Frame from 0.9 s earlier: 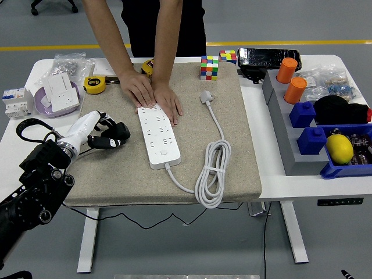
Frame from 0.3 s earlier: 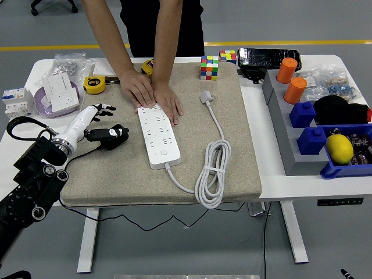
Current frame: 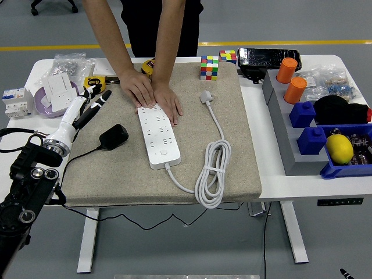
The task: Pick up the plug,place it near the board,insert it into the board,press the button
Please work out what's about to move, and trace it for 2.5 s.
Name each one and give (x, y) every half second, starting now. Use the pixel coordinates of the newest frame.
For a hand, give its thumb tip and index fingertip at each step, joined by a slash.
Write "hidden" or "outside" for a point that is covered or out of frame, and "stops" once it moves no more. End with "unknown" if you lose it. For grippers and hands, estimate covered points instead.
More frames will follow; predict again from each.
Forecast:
left robot hand: (109, 92)/(101, 85) (57, 88)/(69, 89) (56, 93)/(69, 95) (57, 97)/(69, 99) (62, 101)/(74, 103) (69, 104)/(76, 105)
human hand on the left: (152, 88)/(154, 103) (149, 64)/(152, 75) outside outside outside (101, 36)/(99, 40)
human hand on the right: (137, 110)/(173, 125) (133, 105)/(176, 124) (140, 33)/(150, 47) (183, 29)/(185, 32) (188, 33)/(189, 36) (189, 47)/(190, 50)

